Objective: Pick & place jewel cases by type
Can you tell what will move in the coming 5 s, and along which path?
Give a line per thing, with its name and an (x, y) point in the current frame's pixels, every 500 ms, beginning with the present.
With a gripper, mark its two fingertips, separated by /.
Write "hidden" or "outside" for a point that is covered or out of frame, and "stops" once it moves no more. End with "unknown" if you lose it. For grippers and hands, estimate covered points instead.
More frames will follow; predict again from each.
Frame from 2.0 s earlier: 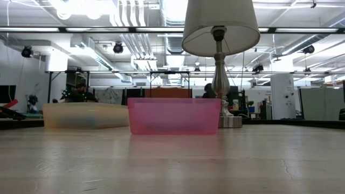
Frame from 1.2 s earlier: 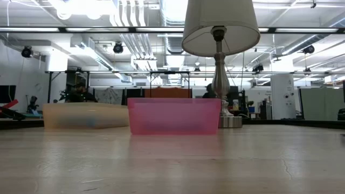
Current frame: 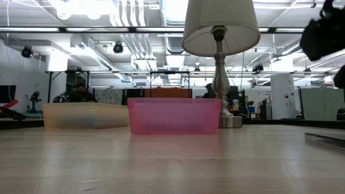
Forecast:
clear plastic CD jewel case: (330, 140) (330, 140) (327, 141) (311, 148) (307, 150) stops
robot's left gripper: outside outside outside outside outside outside (132, 12)/(132, 12) (134, 44)/(134, 44) (155, 88)/(155, 88) (169, 99)/(169, 99) (173, 92)/(174, 91)
robot's right gripper: outside outside outside outside (339, 19)/(339, 19) (325, 4)/(325, 4) outside outside outside outside outside

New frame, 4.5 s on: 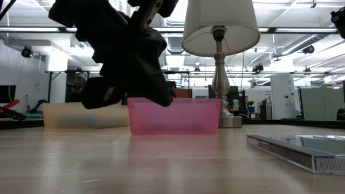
clear plastic CD jewel case: (307, 150) (307, 150) (307, 150) (307, 150) (307, 150) (307, 150) (307, 150) (307, 150) (296, 150) (286, 149) (279, 149)
robot's left gripper: (169, 99)/(169, 99) (173, 92)/(174, 91) (155, 106)/(164, 97) (171, 143)/(194, 117) (202, 137)/(226, 108) (193, 148)/(230, 107) (198, 143)/(235, 101) (204, 136)/(241, 93) (197, 143)/(236, 100) (192, 145)/(230, 105) (194, 153)/(232, 113)

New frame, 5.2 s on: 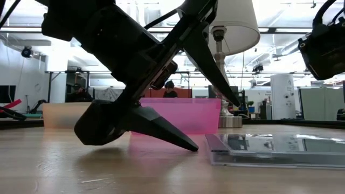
clear plastic CD jewel case: (277, 149) (273, 149) (271, 149) (274, 147) (278, 142) (281, 128) (288, 102) (298, 75) (302, 70) (309, 67) (307, 68)
robot's left gripper: (195, 154)/(234, 113) (196, 154)/(234, 114) (201, 150)/(238, 109) (208, 141)/(247, 96) (209, 114)/(249, 62) (213, 95)/(250, 43) (226, 66)/(261, 11) (246, 38)/outside (255, 25)/outside (266, 17)/outside (269, 13)/outside

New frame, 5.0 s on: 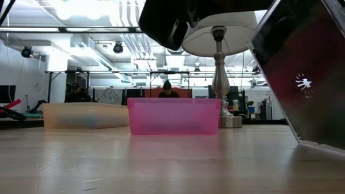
clear plastic CD jewel case: (307, 68) (306, 73) (304, 79) (300, 81) (295, 83) (290, 84) (284, 84) (278, 84) (269, 86) (255, 94) (241, 101)
robot's left gripper: (269, 13)/outside (269, 12)/outside (268, 13)/outside (268, 14)/outside (266, 17)/outside (266, 18)/outside (266, 17)/outside (265, 21)/outside (265, 21)/outside (265, 20)/outside (233, 22)/outside
robot's right gripper: outside (330, 153)/(330, 153) (317, 148)/(317, 148) (301, 143)/(301, 143) (292, 138)/(292, 138) (285, 134)/(285, 134) (277, 130)/(277, 130) (270, 127)/(270, 127) stops

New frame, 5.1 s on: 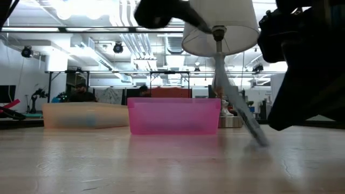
clear plastic CD jewel case: (238, 102) (225, 121) (211, 140) (211, 140) (211, 140) (211, 140) (221, 140) (227, 140) stops
robot's left gripper: (210, 25)/outside (173, 44)/(195, 25) (129, 104)/(145, 97) (129, 132)/(146, 128) (137, 137)/(161, 124) (152, 134)/(177, 123) (163, 137)/(190, 122) (150, 141)/(183, 120) (150, 151)/(181, 136) (155, 158)/(185, 144) (146, 177)/(177, 164)
robot's right gripper: (271, 127)/(271, 127) (275, 128)/(275, 128) (302, 136)/(302, 136) (301, 118)/(301, 118) (280, 118)/(280, 118) (283, 120)/(283, 120) (288, 124)/(288, 124) (337, 147)/(337, 147) (334, 148)/(334, 148) (327, 154)/(327, 154) (307, 156)/(307, 156)

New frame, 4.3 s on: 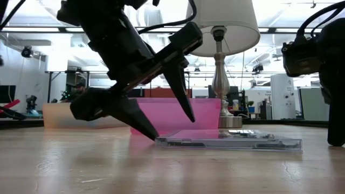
clear plastic CD jewel case: (227, 140) (227, 140) (227, 140) (223, 140) (218, 140) (215, 140) (215, 135) (217, 127) (220, 116) (215, 108) (211, 100)
robot's left gripper: (155, 157)/(186, 142) (147, 164)/(177, 152) (147, 177)/(178, 165) (148, 177)/(179, 164) (158, 161)/(189, 145) (160, 136)/(190, 117) (161, 120)/(190, 100) (163, 105)/(191, 83) (171, 84)/(197, 60) (190, 70)/(213, 44) (188, 74)/(212, 50)
robot's right gripper: (334, 151)/(334, 151) (313, 153)/(313, 153) (297, 156)/(297, 156) (271, 164)/(271, 164) (270, 163)/(270, 163) (268, 163)/(268, 163) (268, 163)/(268, 163) (269, 163)/(269, 163) (268, 163)/(268, 163) (262, 160)/(262, 160) (258, 158)/(258, 158)

